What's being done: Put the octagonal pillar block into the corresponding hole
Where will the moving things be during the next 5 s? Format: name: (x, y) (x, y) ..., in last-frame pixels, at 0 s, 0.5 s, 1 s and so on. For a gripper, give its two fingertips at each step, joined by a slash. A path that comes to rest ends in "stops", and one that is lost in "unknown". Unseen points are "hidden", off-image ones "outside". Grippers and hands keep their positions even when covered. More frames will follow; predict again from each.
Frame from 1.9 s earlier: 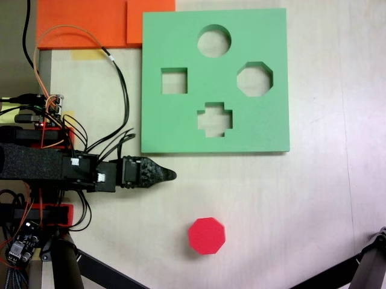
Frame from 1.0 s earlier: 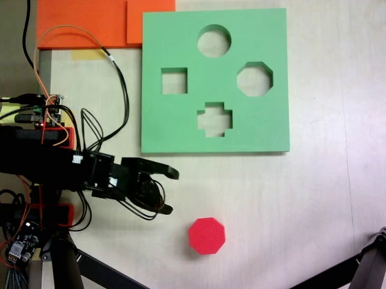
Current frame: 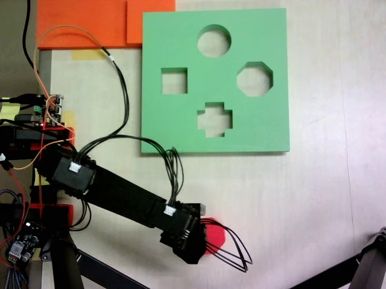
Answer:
red octagonal pillar block: (206, 235) (206, 235) (206, 235) (207, 233) (209, 210) (229, 148) (248, 94) (251, 77) (252, 73) (254, 74) (256, 75)
gripper: (194, 260)/(194, 223) (208, 264)/(204, 227) (207, 265)/(203, 229) (208, 261)/(203, 226) (208, 229)/(205, 196) (224, 165)/(222, 132) (241, 118)/(242, 85) (245, 100)/(245, 67) (246, 94)/(244, 61) (246, 94)/(248, 62) (244, 94)/(250, 62)

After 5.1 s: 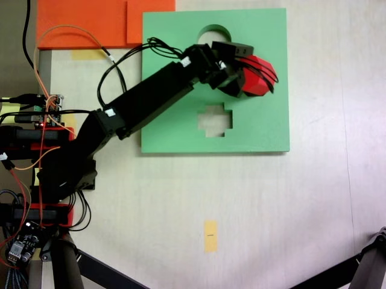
red octagonal pillar block: (256, 75) (253, 75) (252, 75) (251, 75) (249, 74) (250, 75) (253, 76) stops
gripper: (244, 94)/(250, 62) (234, 92)/(239, 61) (237, 91)/(241, 59) (240, 87)/(244, 54) (237, 94)/(239, 61) (241, 93)/(239, 61) (241, 95)/(239, 63) (245, 94)/(245, 62) stops

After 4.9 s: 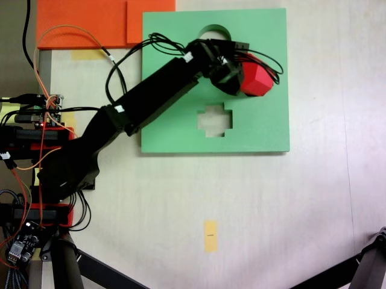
gripper: (242, 94)/(247, 62) (244, 95)/(248, 63) (251, 98)/(255, 66) (254, 98)/(257, 66) (254, 96)/(252, 56) (248, 94)/(242, 57) (255, 97)/(249, 61) (270, 95)/(235, 87) (262, 165)/(228, 166) (198, 170)/(178, 172) (177, 176)/(158, 177)

